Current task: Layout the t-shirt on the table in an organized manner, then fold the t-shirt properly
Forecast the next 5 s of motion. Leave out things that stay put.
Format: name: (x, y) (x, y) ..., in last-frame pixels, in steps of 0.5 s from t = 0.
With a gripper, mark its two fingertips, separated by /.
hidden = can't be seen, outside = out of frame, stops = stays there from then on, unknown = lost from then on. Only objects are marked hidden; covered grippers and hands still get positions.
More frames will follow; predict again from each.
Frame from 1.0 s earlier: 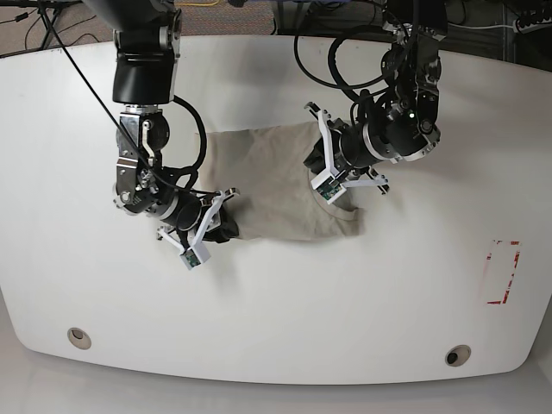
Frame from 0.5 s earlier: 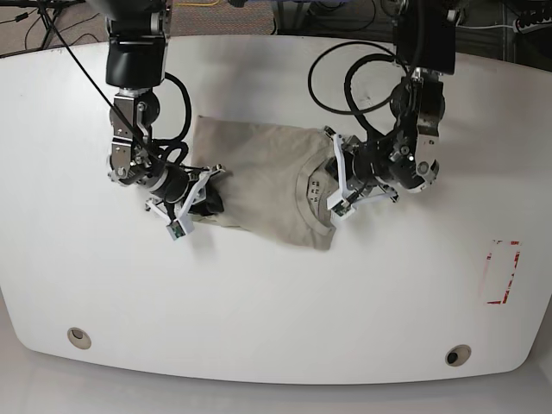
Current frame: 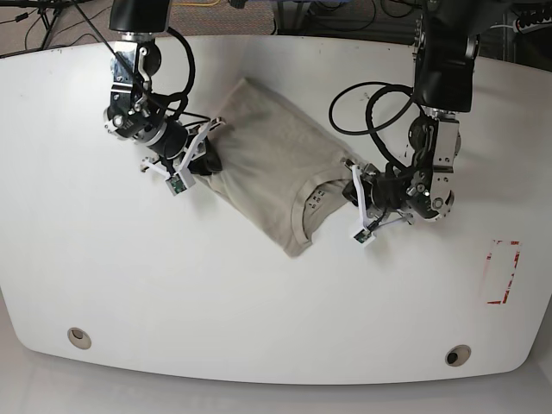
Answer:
beige t-shirt: (276, 168) (297, 159) (320, 162) (317, 162) (320, 162) (334, 160) (376, 156) (376, 156) (380, 157) (430, 152) (502, 141)
robot's left gripper: (351, 201)/(347, 197) (358, 227)/(353, 223) (365, 257)/(360, 253) (363, 202)/(358, 197) (334, 155)/(328, 150) (367, 146)/(362, 141) (407, 161)/(403, 155) (378, 190)/(372, 185) (354, 183)/(348, 179) (419, 179)/(413, 177) (483, 172)/(477, 169)
robot's right gripper: (217, 172)/(210, 176) (242, 148)/(235, 151) (266, 153)/(259, 158) (242, 189)/(235, 194) (241, 189)/(234, 194) (240, 184)/(233, 188) (235, 186)/(228, 190) (230, 186)/(222, 191) (217, 189)/(209, 193) (203, 192)/(195, 195) (194, 189)/(186, 193)

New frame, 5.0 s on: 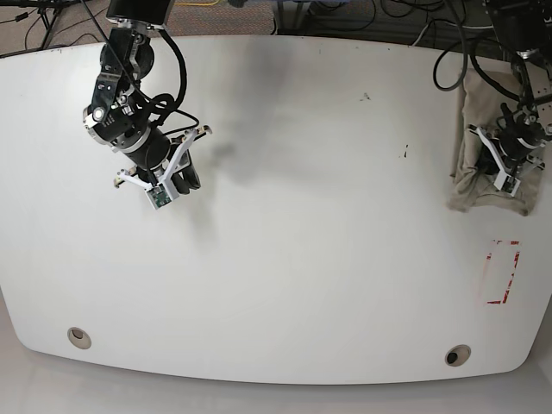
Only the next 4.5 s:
beige t-shirt: (502, 141) (527, 143) (539, 141) stops
robot's left gripper: (483, 172)/(477, 169) (516, 178)/(511, 176) (534, 200)/(529, 197) (496, 232)/(490, 228) (434, 201)/(427, 198) (407, 117)/(399, 114) (399, 11)/(392, 8) outside outside (379, 2)/(373, 1)
robot's right gripper: (194, 189)/(186, 193) (196, 178)/(189, 182) (196, 175)/(189, 179) (184, 194)/(176, 198) (173, 203)/(165, 207) (154, 137)/(146, 140) (160, 44)/(153, 47) outside outside outside

